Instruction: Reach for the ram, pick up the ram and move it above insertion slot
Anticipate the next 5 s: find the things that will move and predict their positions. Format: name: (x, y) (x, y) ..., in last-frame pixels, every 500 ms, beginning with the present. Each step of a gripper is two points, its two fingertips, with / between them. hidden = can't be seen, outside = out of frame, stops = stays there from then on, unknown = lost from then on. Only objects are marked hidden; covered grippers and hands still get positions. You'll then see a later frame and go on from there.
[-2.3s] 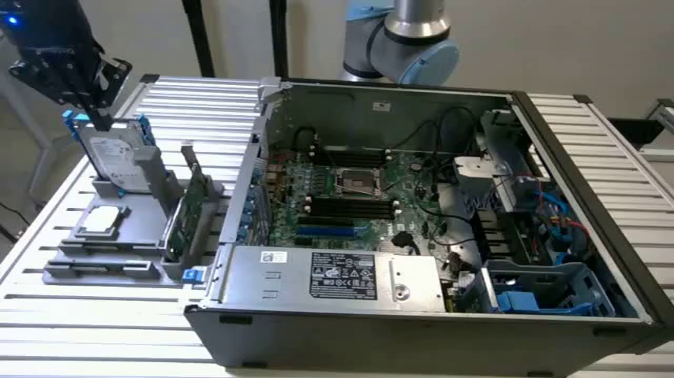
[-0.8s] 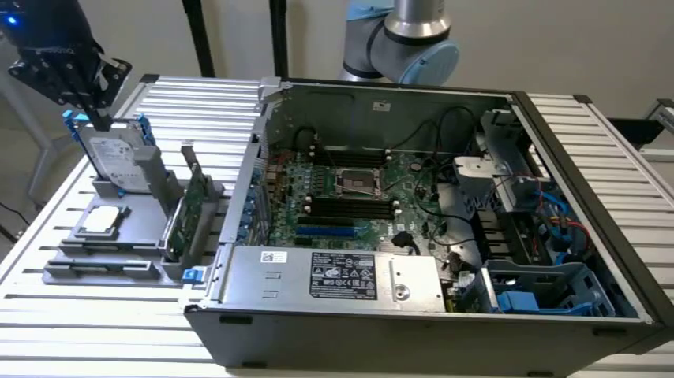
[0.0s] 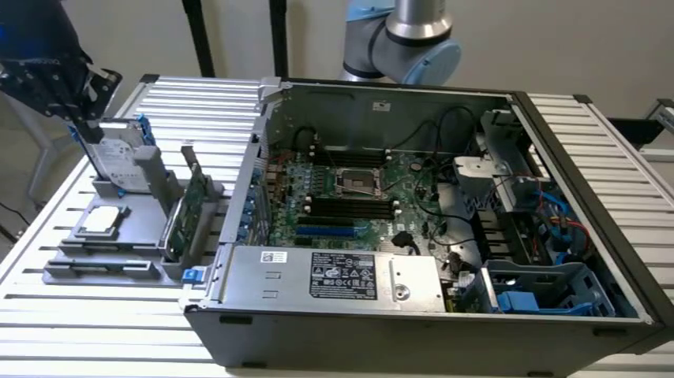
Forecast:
gripper: (101, 136)/(100, 136) (94, 147)/(93, 147) (85, 157)/(84, 157) (73, 164)/(73, 164) (64, 170)/(64, 170) stops

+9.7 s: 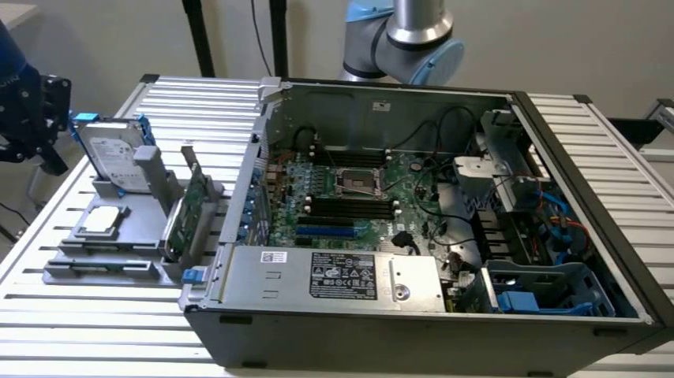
gripper: (63, 172)/(62, 172) (63, 172)/(62, 173) (64, 173)/(64, 174) (66, 174)/(66, 174) (67, 174)/(66, 174) (67, 174)/(67, 175) (69, 173)/(66, 178) (74, 170)/(65, 188) (78, 175)/(67, 197) (81, 182)/(70, 204) (83, 190)/(72, 212)

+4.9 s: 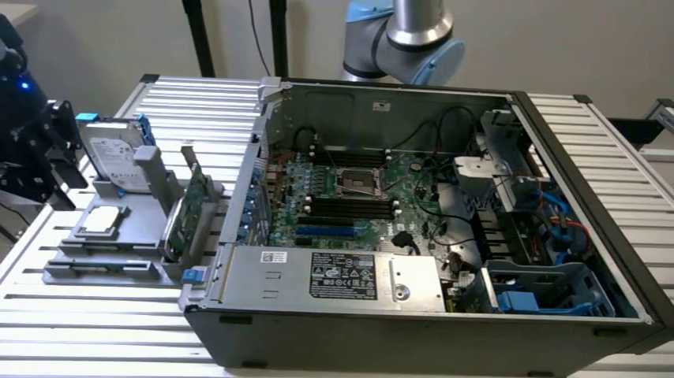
gripper: (82, 188)/(72, 210) (84, 196)/(74, 218) (86, 204)/(76, 226) (87, 212)/(77, 234) (89, 219)/(79, 242) (90, 226)/(81, 249) (92, 232)/(82, 255) (94, 237)/(85, 260) (96, 242)/(87, 264) (99, 246)/(90, 268) (101, 249)/(93, 272)

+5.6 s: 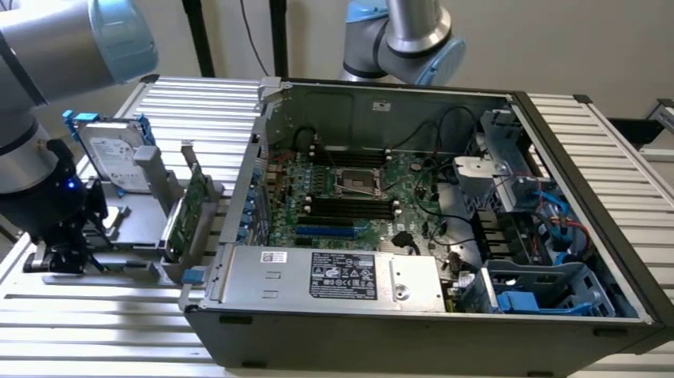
gripper: (105, 254)/(97, 276) (107, 257)/(99, 280) (108, 260)/(100, 282) (108, 259)/(101, 281) (107, 264)/(103, 276) stops

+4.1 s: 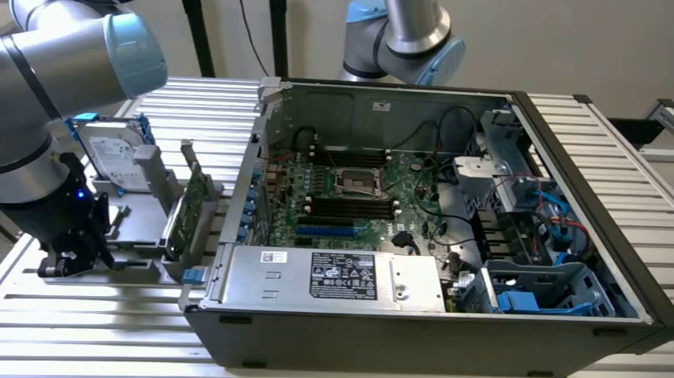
green RAM stick: (101, 267) (100, 265) (97, 262) (93, 254) (88, 246) (84, 236) (80, 227) (82, 216) (85, 205) (88, 195) (95, 188)
gripper: (105, 269)/(104, 271) (104, 268)/(103, 270) (103, 266)/(102, 267) (99, 260)/(98, 262) (93, 251)/(92, 253) (87, 241)/(86, 243) (88, 230)/(87, 232) (92, 217)/(92, 219) (98, 205)/(97, 207) (106, 195)/(105, 198) (115, 186)/(114, 188)

